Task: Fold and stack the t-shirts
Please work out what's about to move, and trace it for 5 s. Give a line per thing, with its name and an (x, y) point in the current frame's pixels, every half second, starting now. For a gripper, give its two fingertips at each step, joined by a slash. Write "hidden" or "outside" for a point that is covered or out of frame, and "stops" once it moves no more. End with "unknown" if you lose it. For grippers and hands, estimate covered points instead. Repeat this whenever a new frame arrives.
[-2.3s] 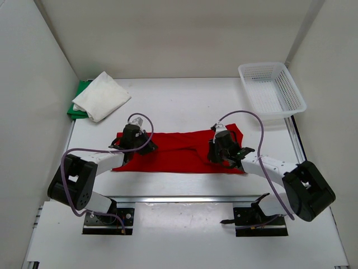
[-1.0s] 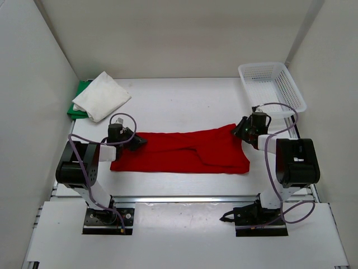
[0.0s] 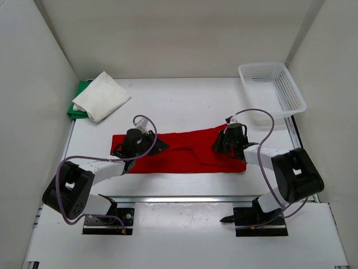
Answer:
red t-shirt: (181, 151) (171, 133) (166, 125) (166, 125) (166, 125) (183, 133) (191, 136) (192, 136) (193, 140) (193, 138) (194, 129)
robot's left gripper: (168, 145)/(169, 145) (159, 155)/(167, 153) (148, 155)/(152, 153) (136, 140)/(142, 137) (135, 142)/(142, 140) (145, 149)/(152, 148) (157, 178)/(166, 181) (166, 184)/(174, 187) (170, 188)/(170, 188) (167, 185)/(167, 185) (179, 133)/(180, 132)
robot's right gripper: (212, 146)/(212, 146) (190, 104)/(190, 104) (192, 83)/(192, 82) (173, 165)/(177, 164) (150, 157)/(154, 157) (185, 162)/(185, 162) (212, 172)/(216, 172) (208, 191)/(212, 192) (209, 191)/(209, 191) (205, 189)/(205, 189) (216, 143)/(216, 143)

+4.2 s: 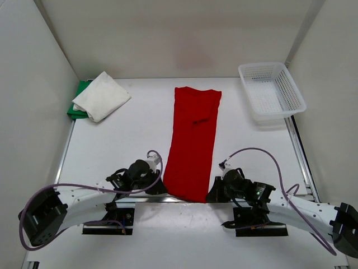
red t-shirt: (193, 143) (194, 134) (194, 126) (194, 124) (192, 126) (188, 132) (186, 134) (186, 135) (184, 137) (183, 134) (184, 125)
robot's left gripper: (167, 190)/(168, 190) (172, 162)/(173, 162) (180, 125)/(181, 125) (172, 122)/(179, 119) (177, 146)/(180, 145) (167, 158)/(179, 155) (159, 169)/(167, 168) (166, 168)/(167, 167) (165, 181)/(165, 181) (159, 132)/(159, 132) (164, 112)/(164, 112)
robot's right gripper: (206, 199)/(206, 199) (211, 168)/(211, 168) (215, 134)/(215, 134) (215, 127)/(219, 129) (201, 139)/(201, 139) (201, 159)/(203, 159) (206, 169)/(212, 169) (206, 169)/(206, 169) (204, 182)/(204, 182) (206, 131)/(206, 131) (206, 110)/(206, 110)

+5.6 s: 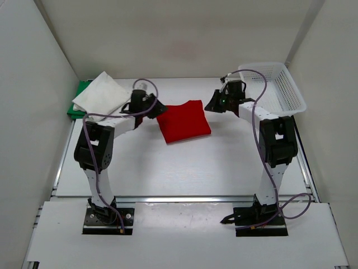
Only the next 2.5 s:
red t-shirt: (183, 122) (181, 124) (181, 124) (172, 114) (147, 83) (102, 93)
robot's left gripper: (164, 112)/(168, 108) (166, 142)/(171, 138) (151, 137)/(160, 130) (168, 125)/(169, 124) (170, 78)/(171, 77) (80, 108)/(83, 92)
robot's right gripper: (204, 109)/(204, 109) (200, 136)/(200, 136) (196, 136)/(202, 137) (197, 147)/(204, 147) (201, 152)/(206, 152) (197, 157)/(202, 157)

